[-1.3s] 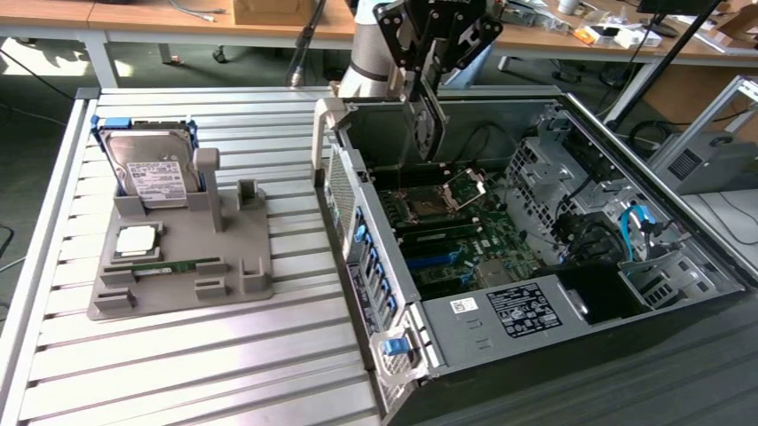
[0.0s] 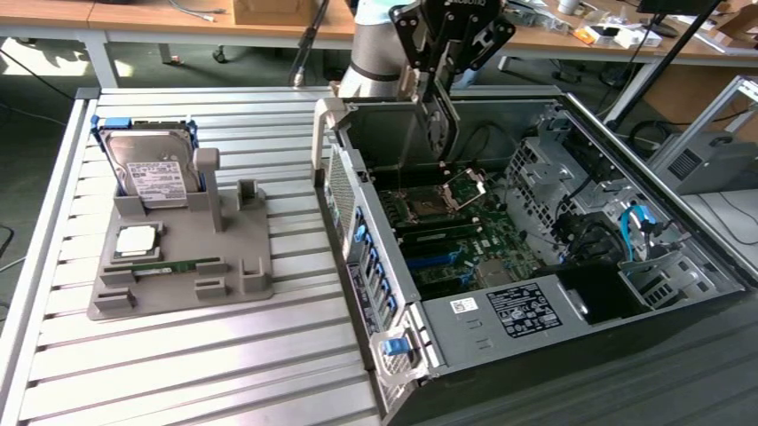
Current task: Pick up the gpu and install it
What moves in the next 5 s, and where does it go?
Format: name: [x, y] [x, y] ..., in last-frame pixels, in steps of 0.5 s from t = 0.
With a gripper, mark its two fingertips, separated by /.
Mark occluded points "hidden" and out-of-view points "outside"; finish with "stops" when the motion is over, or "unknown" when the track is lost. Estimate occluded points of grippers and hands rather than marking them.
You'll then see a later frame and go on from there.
graphics card with fan: [436, 115] [440, 117] [445, 119] [449, 120] [453, 122] [455, 123] [457, 124] [459, 124] stops
gripper: [438, 98]/[425, 97] [439, 99]/[426, 98] [443, 102]/[429, 102] [450, 108]/[436, 108] [454, 109]/[441, 109] [457, 110]/[444, 110] [459, 109]/[445, 109] [460, 109]/[446, 110] stops

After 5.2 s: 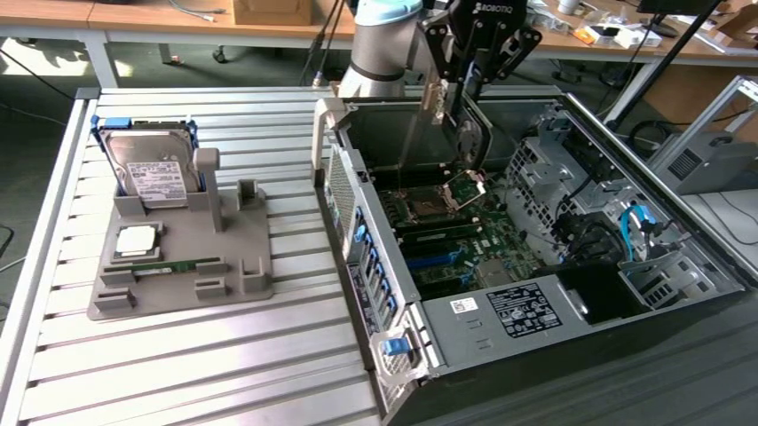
graphics card with fan: [464, 124] [466, 125] [468, 125] [471, 126] [473, 126] [476, 126] [478, 127] [481, 127] stops
gripper: [465, 110]/[452, 110] [468, 110]/[455, 110] [470, 110]/[457, 110] [473, 110]/[460, 110] [476, 110]/[463, 110] [478, 110]/[465, 110] [481, 110]/[468, 111] [483, 111]/[470, 111] [486, 111]/[473, 111] stops

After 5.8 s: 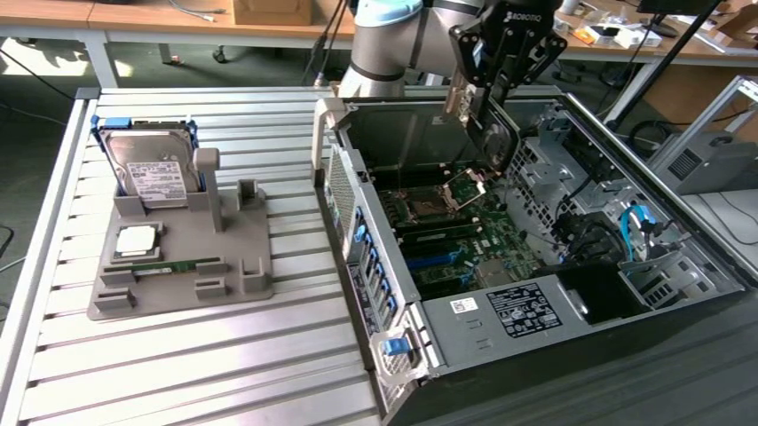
graphics card with fan: [489, 129] [491, 129] [493, 129] [495, 130] [497, 130] [499, 130] [500, 131] stops
gripper: [491, 113]/[479, 113] [493, 114]/[481, 114] [496, 114]/[483, 114] [498, 114]/[485, 115] [499, 115]/[487, 115] [501, 115]/[489, 115] [503, 115]/[490, 116] [504, 116]/[492, 116] stops

